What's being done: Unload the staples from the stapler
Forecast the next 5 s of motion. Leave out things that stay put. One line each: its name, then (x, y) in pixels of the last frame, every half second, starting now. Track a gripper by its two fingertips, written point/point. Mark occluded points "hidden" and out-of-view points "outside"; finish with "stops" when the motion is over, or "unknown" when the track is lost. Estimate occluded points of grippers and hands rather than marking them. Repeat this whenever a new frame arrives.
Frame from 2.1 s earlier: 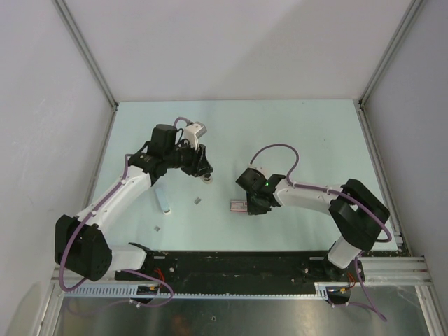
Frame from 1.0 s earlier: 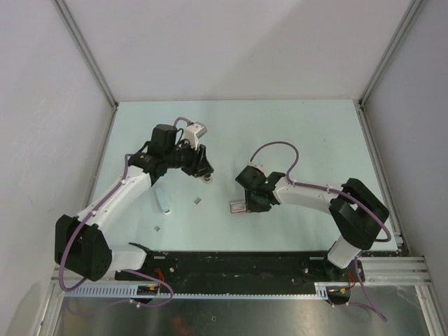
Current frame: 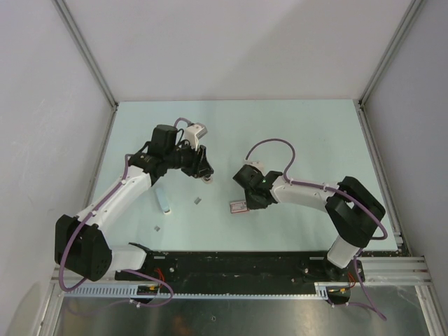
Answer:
small grey staple strip: (197, 201) (197, 201) (197, 201) (197, 201) (197, 201) hidden hidden (197, 201) (207, 186) (221, 151) (225, 155)
robot's left gripper: (208, 167)/(214, 171) (208, 167)/(214, 171) (208, 167)/(214, 171) (208, 167)/(214, 171) (202, 183)/(208, 188) (194, 197)/(199, 201) (196, 198)/(202, 203) (199, 198)/(201, 200) (206, 192)/(206, 192) (224, 142)/(224, 142) (227, 152)/(227, 152)
robot's right gripper: (251, 207)/(256, 206) (251, 204)/(253, 204) (249, 204)/(253, 203) (248, 200)/(252, 200) (245, 197)/(256, 196) (248, 195)/(259, 195) (247, 194)/(258, 194) (247, 194)/(257, 193) (244, 190)/(254, 189) (228, 170)/(237, 167) (223, 159)/(229, 156)

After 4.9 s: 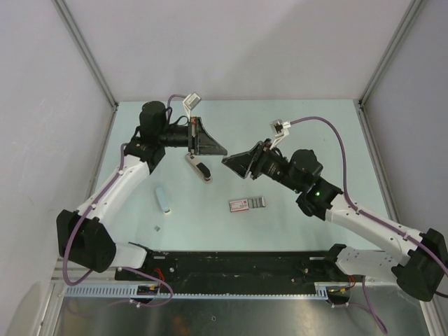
small grey staple strip: (225, 155) (226, 155) (225, 155) (225, 155) (225, 155) (224, 156) (227, 159) (238, 169) hidden hidden hidden
robot's left gripper: (227, 152)/(227, 152) (228, 153)/(228, 153) (227, 154)/(227, 154) (227, 154)/(227, 154) (227, 154)/(227, 154) (227, 154)/(227, 154) (227, 153)/(227, 153) (209, 137)/(219, 142) (189, 155)/(203, 162) (190, 161)/(203, 169) (192, 161)/(205, 170)
robot's right gripper: (223, 159)/(230, 156) (222, 155)/(227, 153) (221, 156)/(223, 155) (221, 156)/(223, 155) (220, 161)/(223, 160) (222, 159)/(224, 158) (222, 159)/(223, 159) (242, 177)/(244, 177) (261, 204)/(263, 203) (256, 201)/(258, 201) (255, 202)/(257, 202)

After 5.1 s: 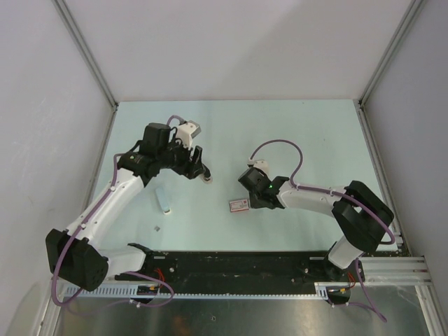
robot's left gripper: (192, 162)/(205, 170) (192, 162)/(205, 170) (193, 162)/(206, 170) (193, 162)/(206, 170) (193, 162)/(206, 170) (193, 162)/(206, 171) (193, 162)/(206, 171) (193, 162)/(206, 171) (199, 165)/(211, 176) (213, 188)/(221, 202) (217, 199)/(221, 213)
robot's right gripper: (255, 203)/(258, 202) (255, 204)/(257, 204) (254, 206)/(259, 205) (255, 203)/(259, 202) (258, 208)/(258, 208) (257, 210)/(257, 210) (258, 211)/(258, 211) (256, 206)/(256, 206) (254, 200)/(254, 200) (266, 196)/(269, 197) (262, 200)/(264, 201)

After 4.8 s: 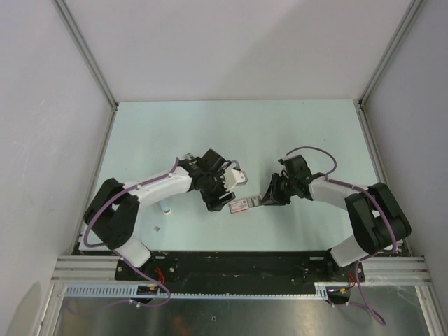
red and white staple box: (246, 204) (247, 204) (247, 204) (247, 204) (242, 204) (238, 205) (237, 205) (240, 207) (243, 208) (247, 209) (246, 205)
robot's left gripper: (215, 195)/(221, 209) (219, 198)/(223, 211) (221, 196)/(225, 210) (223, 197)/(226, 211) (224, 196)/(227, 210) (224, 196)/(227, 210) (224, 197)/(227, 210) (225, 197)/(227, 207) (234, 195)/(237, 216) (240, 195)/(243, 215) (229, 186)/(235, 206)
robot's right gripper: (262, 202)/(264, 203) (262, 199)/(264, 200) (266, 195)/(268, 196) (262, 196)/(263, 197) (254, 200)/(255, 201) (245, 203)/(246, 204) (243, 202)/(248, 204) (249, 204)/(257, 208) (253, 209)/(262, 212) (254, 212)/(263, 215) (262, 212)/(274, 217)

